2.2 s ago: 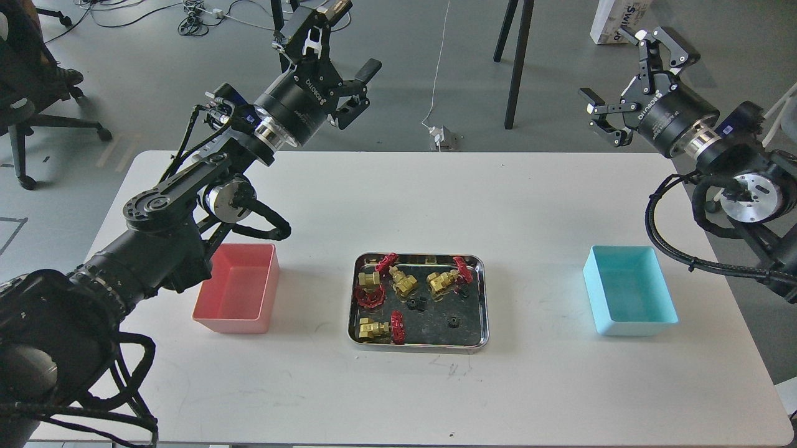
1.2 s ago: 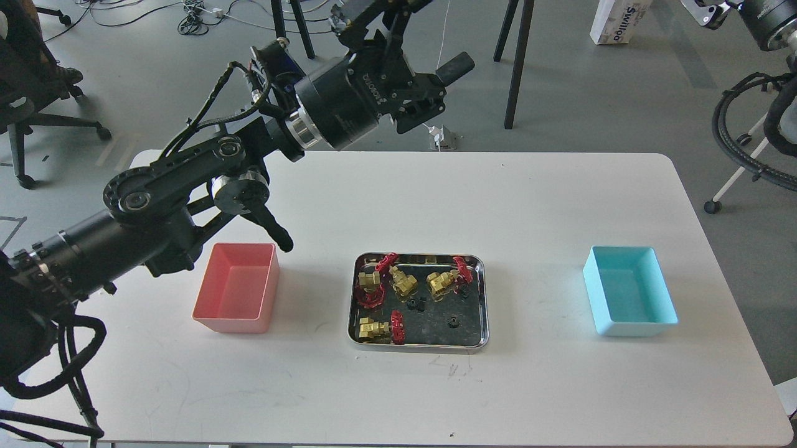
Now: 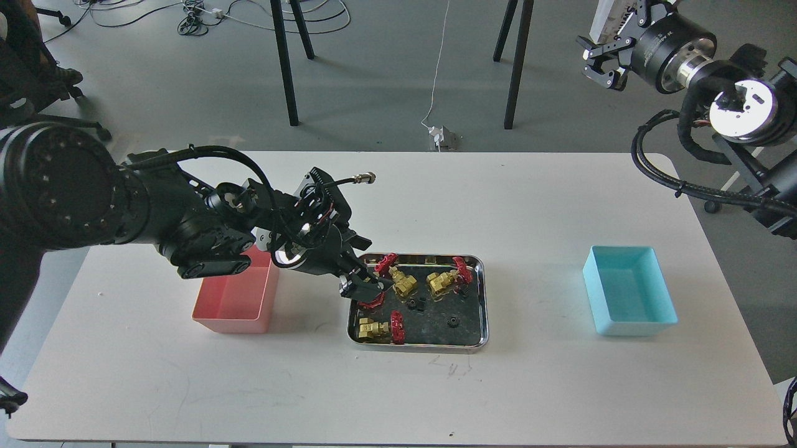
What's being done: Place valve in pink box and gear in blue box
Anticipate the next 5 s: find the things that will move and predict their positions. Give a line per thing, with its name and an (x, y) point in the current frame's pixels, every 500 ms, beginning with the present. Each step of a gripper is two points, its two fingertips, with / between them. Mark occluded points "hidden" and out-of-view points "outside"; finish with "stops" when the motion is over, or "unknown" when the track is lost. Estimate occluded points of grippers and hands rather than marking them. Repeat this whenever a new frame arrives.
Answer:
brass valve with red handwheel: (370, 290) (370, 290) (370, 290) (370, 289) (374, 283) (364, 254) (331, 207) (264, 237) (221, 266) (232, 274) (242, 281)
robot's left gripper: (377, 287)/(356, 251) (363, 299)/(347, 269) (362, 295)/(351, 275) (359, 292)/(355, 284) (362, 285)/(359, 281) (353, 276)/(351, 271) (310, 204)/(307, 201) (222, 249)/(218, 246) (208, 275)/(203, 272) (231, 287)/(227, 284) (227, 289)/(220, 284)
robot's right gripper: outside/(579, 36) outside/(578, 47) outside/(579, 57) (617, 2)/(579, 61) (618, 8)/(580, 66) (618, 10)/(581, 68) outside/(576, 1) outside/(575, 20) outside/(603, 46) (644, 0)/(605, 58) (643, 7)/(604, 64)

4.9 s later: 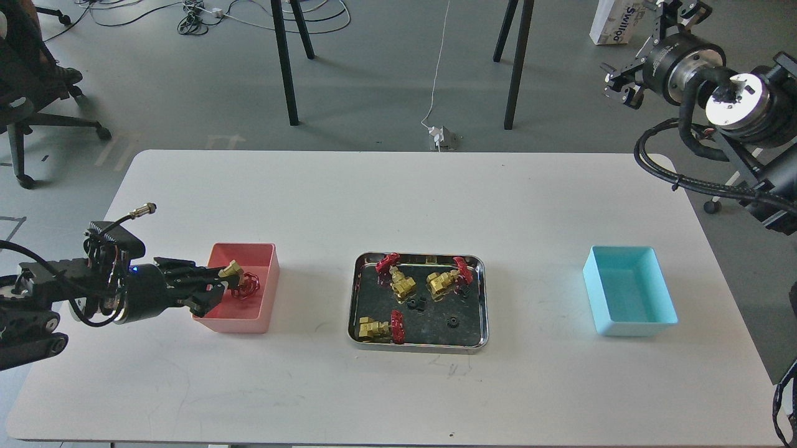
robot's left gripper: (226, 289)/(220, 284) (233, 291)/(218, 280) (242, 258)/(218, 244) (328, 75)/(327, 109) (350, 6)/(392, 61) (369, 36)/(413, 90) (370, 53)/(415, 107) (371, 58)/(415, 111) (371, 63)/(414, 116) (372, 71)/(415, 123) (373, 74)/(416, 126)
robot's right gripper: (643, 6)/(604, 63) (643, 9)/(604, 66) (644, 15)/(606, 70) (540, 35)/(550, 88) (474, 191)/(517, 186) (441, 286)/(461, 265) (448, 315)/(468, 291) (433, 328)/(452, 305) (440, 331)/(458, 308) (444, 330)/(456, 314) (448, 324)/(453, 317)

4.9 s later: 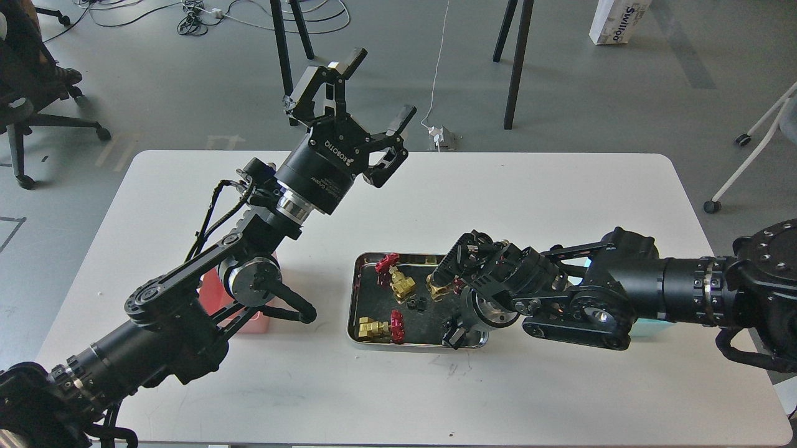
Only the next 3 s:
small black gear: hidden hidden (450, 319) (540, 204) (622, 265) (621, 287) (614, 304)
robot's left gripper: (373, 74)/(416, 125) (372, 75)/(415, 126) (373, 75)/(416, 126) (379, 76)/(422, 128) (391, 80)/(434, 132) (390, 81)/(433, 132) (379, 27)/(418, 83)
robot's right gripper: (448, 325)/(453, 317) (449, 323)/(453, 318) (450, 303)/(452, 299) (523, 201)/(526, 199) (621, 258)/(626, 257) (611, 282)/(651, 271) (587, 155)/(623, 180)

